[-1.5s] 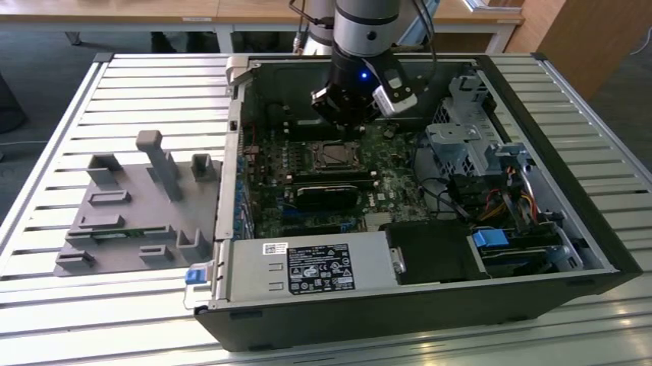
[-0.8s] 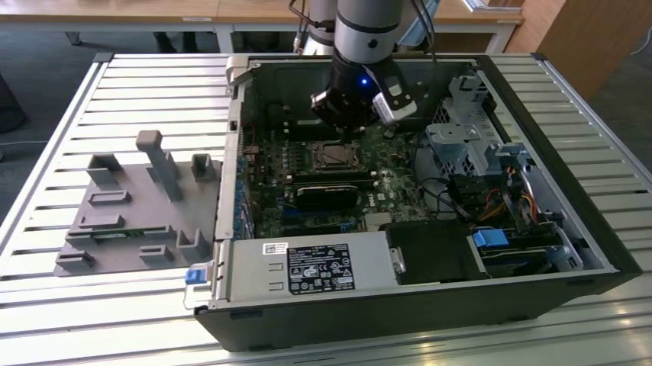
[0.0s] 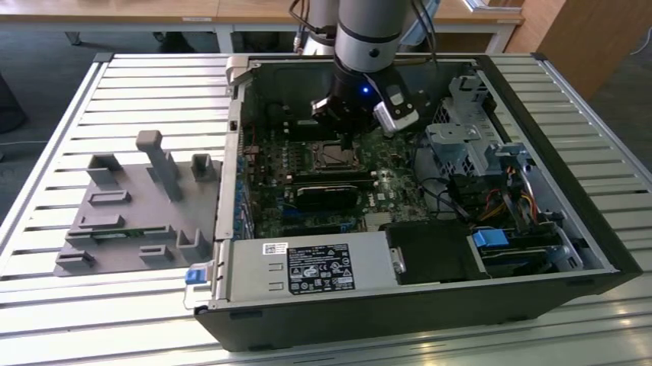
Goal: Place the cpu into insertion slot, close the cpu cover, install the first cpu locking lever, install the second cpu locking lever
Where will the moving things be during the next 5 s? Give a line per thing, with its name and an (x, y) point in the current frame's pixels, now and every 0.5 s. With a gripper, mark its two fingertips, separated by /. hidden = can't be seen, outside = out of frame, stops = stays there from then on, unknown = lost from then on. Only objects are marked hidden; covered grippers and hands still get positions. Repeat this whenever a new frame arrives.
metal CPU locking lever: (354, 155) (354, 155) (353, 156) (352, 156) (350, 157) (348, 158) (346, 159) (344, 160) (343, 161) stops
gripper: (345, 150)/(345, 150) (346, 156)/(346, 156) (346, 158)/(346, 158) (343, 159)/(343, 159) (342, 161)/(342, 162) (339, 164)/(338, 164) (333, 165)/(333, 165) (330, 168)/(330, 168) stops

